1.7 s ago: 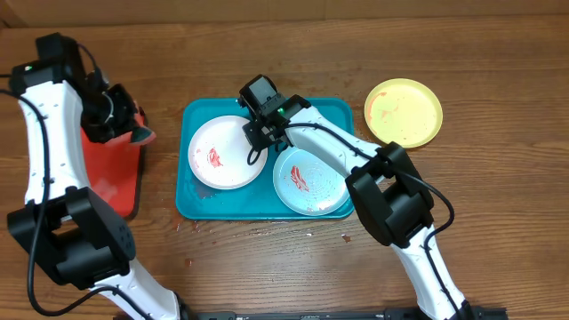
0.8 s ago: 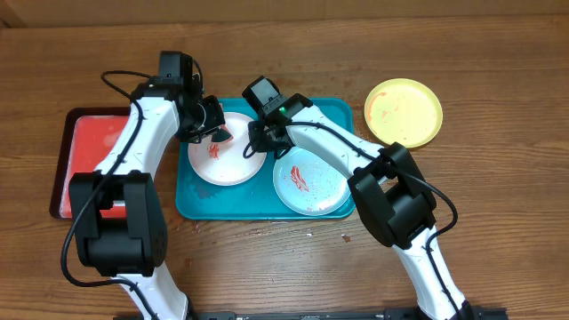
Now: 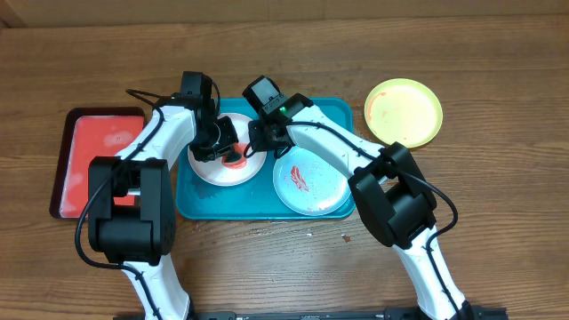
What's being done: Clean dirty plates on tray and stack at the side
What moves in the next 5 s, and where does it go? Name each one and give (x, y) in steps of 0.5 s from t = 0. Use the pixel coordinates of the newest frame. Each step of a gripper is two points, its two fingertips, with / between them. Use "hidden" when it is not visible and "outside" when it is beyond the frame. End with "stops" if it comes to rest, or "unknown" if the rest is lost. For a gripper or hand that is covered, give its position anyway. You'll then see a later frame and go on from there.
white plate: (228, 149) (229, 148) (231, 147) (232, 147) (232, 147) (233, 147) (233, 147) hidden hidden hidden (226, 112)
green and orange sponge: (234, 156) (230, 150) (227, 145) (224, 143) (227, 144) (237, 143) (225, 144) (156, 139) (88, 135) (77, 144) (80, 156)
robot's left gripper: (231, 150)/(231, 149) (200, 159)/(201, 159) (226, 140)/(228, 139) (227, 148)/(227, 148) (204, 148)/(205, 148) (230, 130)/(230, 130) (236, 145)/(236, 145) (168, 129)/(169, 129) (76, 122)/(77, 121) (72, 152)/(72, 152) (74, 154)/(75, 154)
robot's right gripper: (266, 142)/(266, 142) (267, 143)/(267, 143) (268, 142)/(268, 142) (270, 141)/(270, 141) (270, 141)/(270, 141) (270, 141)/(270, 141) (271, 141)/(271, 141) (267, 135)/(267, 135) (268, 83)/(268, 83) (228, 68)/(228, 68) (236, 87)/(236, 87)

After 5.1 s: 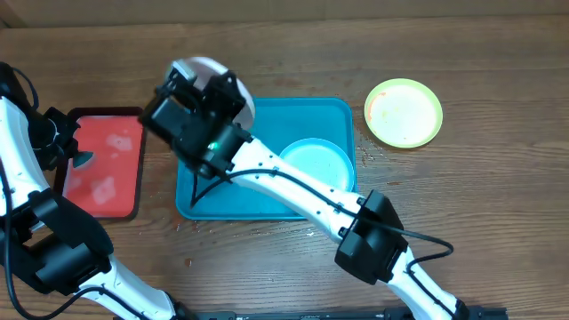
white plate: (216, 96) (319, 91) (337, 79) (337, 79) (337, 79) (337, 79) (328, 76) (335, 56) (388, 83) (407, 101) (406, 114)
robot's right gripper: (239, 76)/(239, 76) (390, 58)/(390, 58) (418, 78)/(430, 84) (346, 55)/(368, 58) (358, 62)/(380, 64) (358, 76)/(379, 78) (364, 75)/(364, 75) (374, 46)/(374, 46) (448, 91)/(448, 91) (453, 100)/(453, 100) (427, 103)/(456, 114)

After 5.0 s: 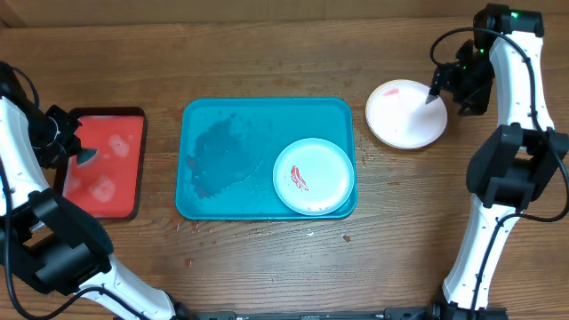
light blue plate: (313, 177) (313, 177) (313, 177) (297, 167) (282, 156) (266, 146) (255, 155) (252, 159) stops
green and orange sponge: (83, 153) (83, 153) (83, 153) (121, 145) (160, 137) (199, 130) (250, 147) (244, 156) (236, 160) (230, 163) (225, 166)
robot's left gripper: (79, 151)/(79, 150) (79, 151)/(80, 151) (79, 151)/(79, 150) (82, 148)/(82, 148) (110, 135)/(111, 135) (198, 121)/(199, 121) (258, 138)/(258, 138) (246, 154)/(248, 153) (235, 148)/(235, 148) (266, 163)/(266, 163) (215, 161)/(215, 161)
robot's right gripper: (427, 103)/(456, 114) (377, 105)/(404, 107) (327, 158)/(350, 145) (335, 156)/(339, 154) (310, 142)/(310, 142) (302, 142)/(302, 142) (291, 149)/(291, 149) stops

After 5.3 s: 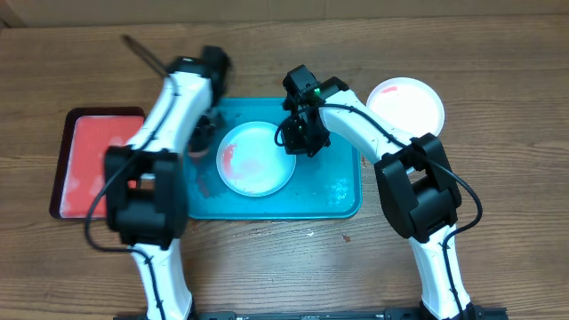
light blue plate: (256, 159) (255, 152) (257, 151) (261, 134) (256, 98) (240, 93) (266, 108) (336, 110) (405, 112) stops
green and orange sponge: (199, 147) (115, 154) (114, 164) (114, 170) stops
robot's left gripper: (193, 140)/(193, 140) (108, 151)/(109, 151) (104, 174)/(125, 156) (62, 139)/(96, 107) (62, 134)/(96, 101) stops
robot's right gripper: (294, 152)/(294, 152) (293, 144)/(293, 144) (294, 145)/(294, 145) (308, 125)/(308, 125) (274, 73)/(274, 73) (263, 44)/(263, 44) (302, 64)/(302, 64) (464, 100)/(464, 100) (436, 111)/(459, 127) (428, 112)/(464, 136) (387, 134)/(431, 148)

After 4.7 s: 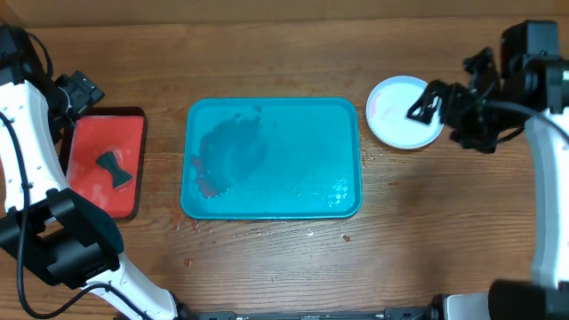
robot's left gripper: (63, 134)/(96, 101) (63, 134)/(96, 101) (63, 134)/(96, 101) (63, 134)/(97, 101) (63, 134)/(97, 101) (63, 134)/(97, 101) (63, 134)/(97, 101) (63, 134)/(97, 101) (63, 134)/(97, 101) (63, 136)/(97, 103) (105, 149)/(152, 124)
robot's right gripper: (410, 117)/(452, 136) (389, 139)/(433, 153) (396, 122)/(443, 131) (410, 169)/(459, 162) (399, 189)/(443, 178) (404, 181)/(449, 173) stops

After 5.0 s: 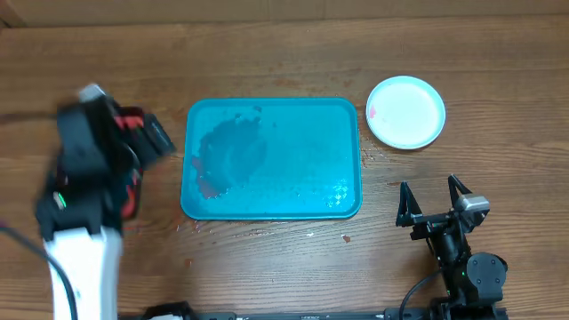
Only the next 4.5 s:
robot's left gripper: (105, 149)/(152, 124) (122, 196)/(170, 176) (134, 191)/(179, 177) (135, 190)/(180, 178) (142, 192)/(190, 185) stops

